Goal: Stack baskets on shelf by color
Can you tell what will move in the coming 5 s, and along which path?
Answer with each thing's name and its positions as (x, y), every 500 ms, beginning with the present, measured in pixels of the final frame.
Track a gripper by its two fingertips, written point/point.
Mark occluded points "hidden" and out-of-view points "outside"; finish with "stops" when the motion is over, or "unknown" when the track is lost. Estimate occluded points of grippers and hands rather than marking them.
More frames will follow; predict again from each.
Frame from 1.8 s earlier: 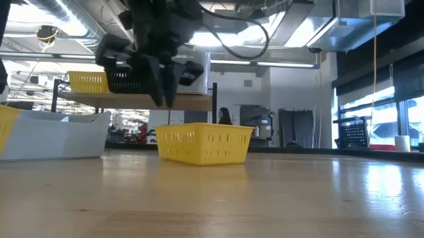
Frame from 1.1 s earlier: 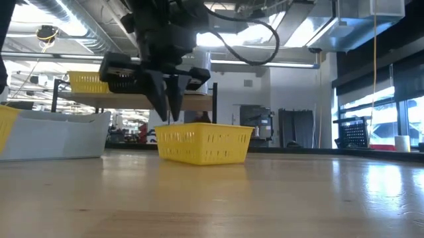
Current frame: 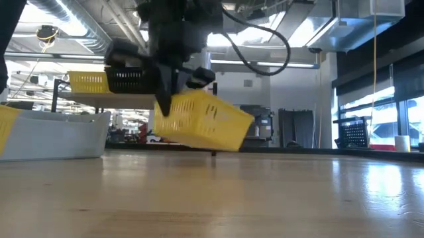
yellow perforated basket: (201, 121) (175, 56) (169, 15) (130, 21) (107, 52) (101, 57) stops
left gripper: (166, 117)/(169, 115) (144, 45)/(147, 43) (162, 7)/(162, 5) (146, 19)/(144, 18) (125, 53)/(123, 52) (118, 60)/(116, 59) stops

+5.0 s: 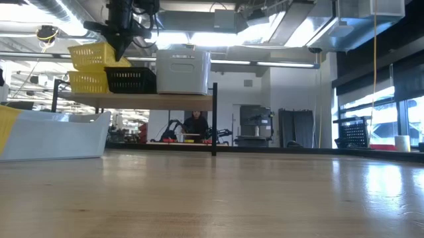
yellow perforated basket: (99, 59) (99, 60) (98, 60) (96, 68) (96, 70) (96, 70) (96, 70) (96, 70) (96, 70) (96, 71) (95, 75)
left gripper: (117, 62)/(115, 61) (117, 62)/(115, 61) (117, 62)/(115, 61) (118, 62)/(112, 59) (121, 58)/(114, 57) (123, 58)/(120, 58) (124, 62)/(122, 61) (123, 63)/(121, 63) (123, 56)/(121, 55) (121, 57)/(119, 56) (127, 53)/(125, 52)

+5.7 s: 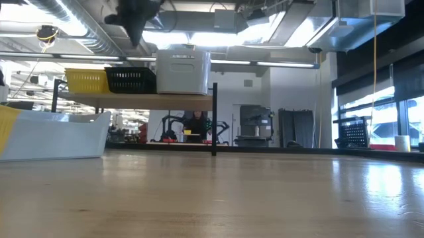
left gripper: (136, 48)/(134, 47) (130, 19)/(128, 18) (73, 6)/(70, 5) outside (52, 16)/(50, 15) (36, 48)/(32, 47) (31, 41)/(28, 40) (32, 39)/(28, 38) (35, 38)/(33, 38) stops
right gripper: outside outside outside outside outside (161, 33)/(159, 29) (115, 69)/(112, 64) (90, 90)/(87, 85) (82, 105)/(79, 98) (81, 109)/(77, 101) (80, 110)/(77, 101)

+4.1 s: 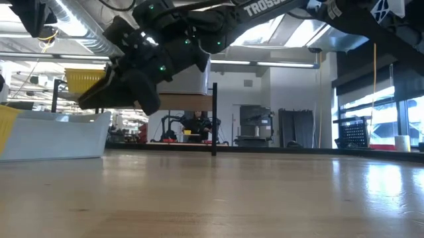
white plastic bin: (48, 134) (48, 134) (48, 134) (48, 134) (48, 133) (51, 132) (67, 129) (73, 133) (74, 133) (84, 131) (96, 119)
right gripper: (81, 108)/(78, 100) (81, 109)/(77, 101) (80, 110)/(77, 102) (81, 114)/(78, 106) (85, 123)/(81, 115) (93, 131)/(89, 123) (120, 132)/(114, 124) (118, 136)/(115, 123) (113, 140)/(112, 126) (114, 142)/(116, 134) (119, 118)/(121, 112)

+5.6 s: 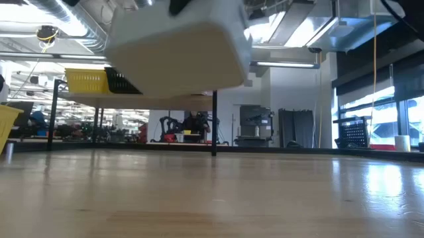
white plastic bin: (179, 43) (220, 28) (244, 18) (247, 9) (240, 3) (216, 5) (204, 13) (197, 23) (193, 29) (195, 31) (197, 32)
left gripper: (73, 7)/(70, 6) outside outside outside outside outside outside outside outside outside (169, 24)/(166, 25)

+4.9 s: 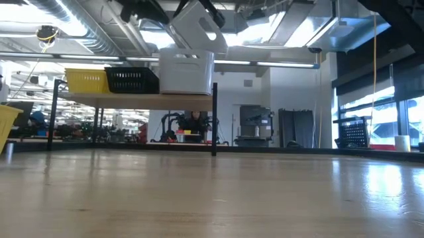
left gripper: (169, 24)/(166, 24) (169, 24)/(166, 25) (170, 28)/(167, 28) (170, 28)/(167, 29) (171, 29)/(168, 30) (173, 32)/(170, 32) stops

